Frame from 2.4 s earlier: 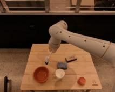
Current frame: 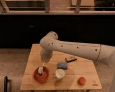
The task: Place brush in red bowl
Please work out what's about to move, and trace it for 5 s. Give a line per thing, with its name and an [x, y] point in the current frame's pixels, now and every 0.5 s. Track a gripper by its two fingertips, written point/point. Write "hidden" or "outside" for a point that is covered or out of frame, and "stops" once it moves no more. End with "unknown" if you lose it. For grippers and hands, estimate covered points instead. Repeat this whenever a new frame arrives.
white dish brush with black bristles: [42, 67] [41, 69] [40, 71] [40, 72] [40, 73] [39, 74] [38, 73] [37, 73] [36, 74] [37, 75] [37, 75]
red bowl: [41, 74] [41, 74] [41, 74] [41, 75] [41, 75] [41, 75] [41, 76] stops
robot's right gripper: [45, 62]/[44, 61] [42, 63]/[42, 63] [42, 64]/[41, 64] [42, 65]/[41, 65] [42, 66]/[41, 66] [42, 68]/[41, 67] [41, 67]/[41, 67] [40, 67]/[39, 67] [39, 68]/[38, 68] [38, 69]/[38, 69] [40, 70]/[39, 69]

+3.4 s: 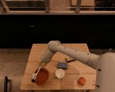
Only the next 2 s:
white dish brush with black bristles: [37, 73] [36, 74] [36, 74] [37, 75] [37, 76]
robot's right gripper: [40, 67]/[39, 67] [39, 68]/[38, 68] [38, 69]/[38, 69] [40, 70]/[39, 69] [43, 71]/[38, 68]

